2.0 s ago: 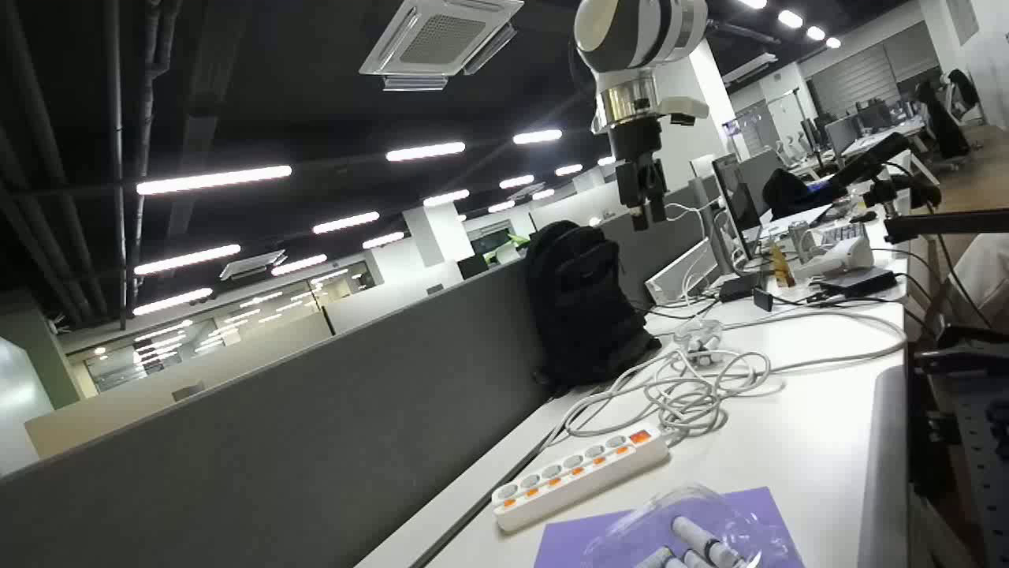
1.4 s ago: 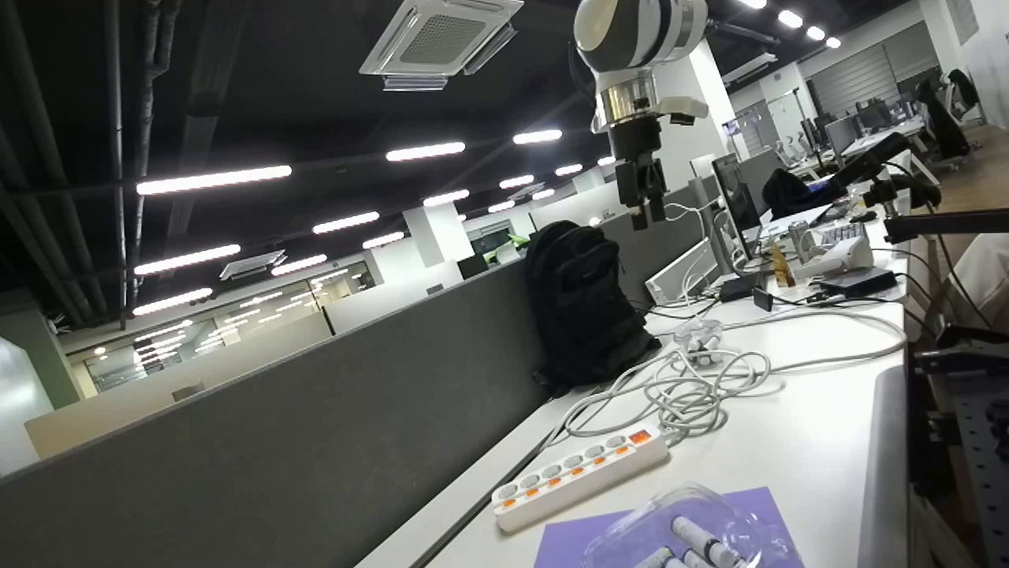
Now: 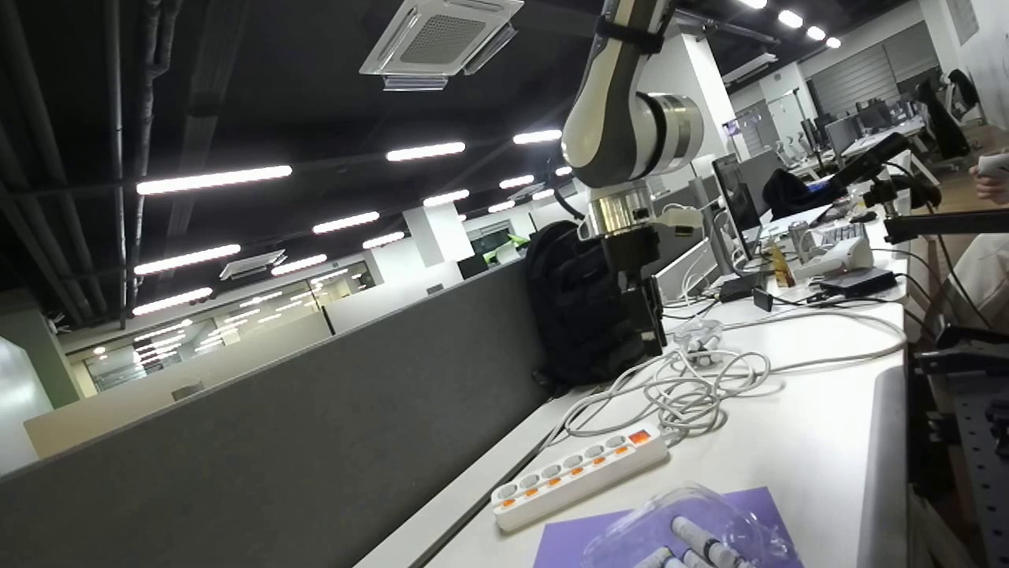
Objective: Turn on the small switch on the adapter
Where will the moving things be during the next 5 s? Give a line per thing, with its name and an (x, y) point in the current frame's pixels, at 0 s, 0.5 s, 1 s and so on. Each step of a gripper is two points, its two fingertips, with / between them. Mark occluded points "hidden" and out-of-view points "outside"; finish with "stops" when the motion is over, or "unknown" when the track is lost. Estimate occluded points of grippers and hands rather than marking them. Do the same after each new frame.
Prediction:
gripper: (658, 343)/(654, 352) (635, 394)/(634, 394) (623, 399)/(623, 399) (620, 403)/(620, 403) (612, 428)/(612, 429) (593, 449)/(593, 449) (591, 445)/(591, 445) (595, 453)/(595, 454) stops

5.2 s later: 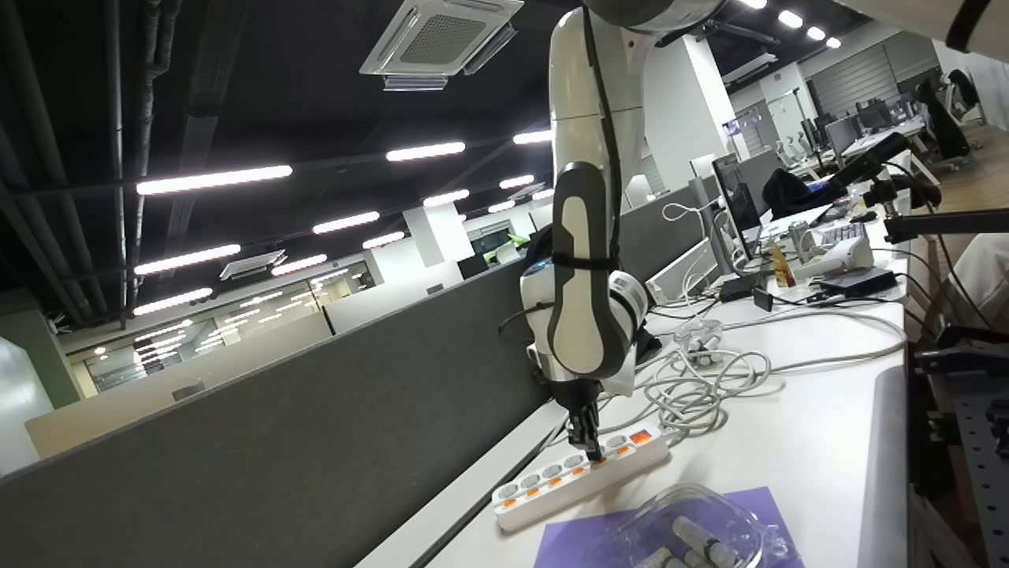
white power strip with orange switches: (582, 478) (582, 482) (582, 486) (582, 488) (582, 488) (582, 488) (582, 488) (582, 488) (582, 488) (591, 478) (600, 468)
gripper: (594, 455)/(593, 455) (594, 460)/(594, 460) (594, 463)/(594, 464) (584, 485)/(584, 485) (567, 473)/(567, 473) (574, 462)/(574, 463) (569, 471)/(569, 472) (570, 471)/(570, 471) (576, 474)/(576, 474) (577, 475)/(576, 475) (583, 469)/(583, 469)

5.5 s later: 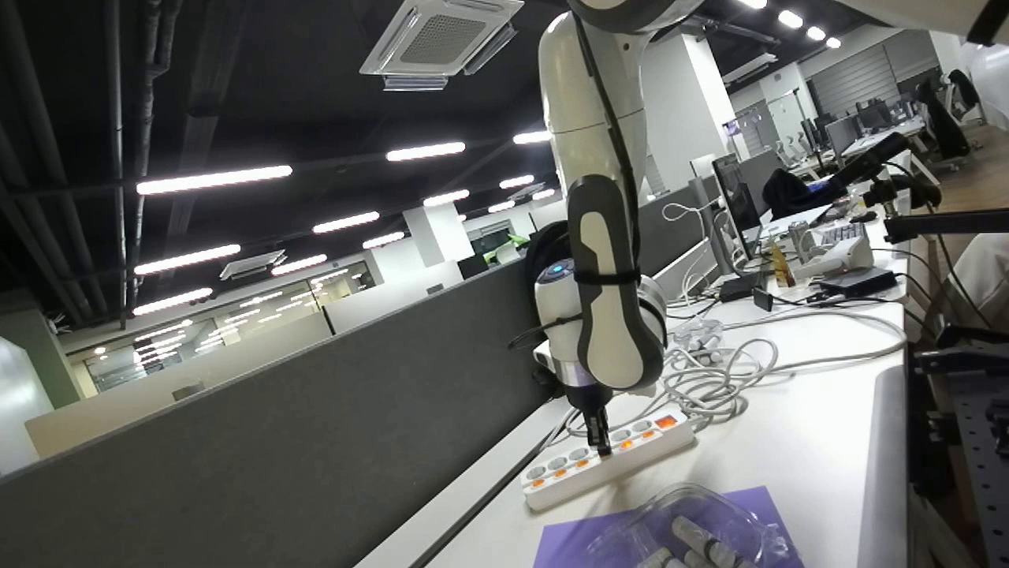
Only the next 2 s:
gripper: (603, 450)/(603, 450) (611, 446)/(611, 447) (611, 445)/(612, 446) (617, 450)/(617, 451) (630, 455)/(630, 455)

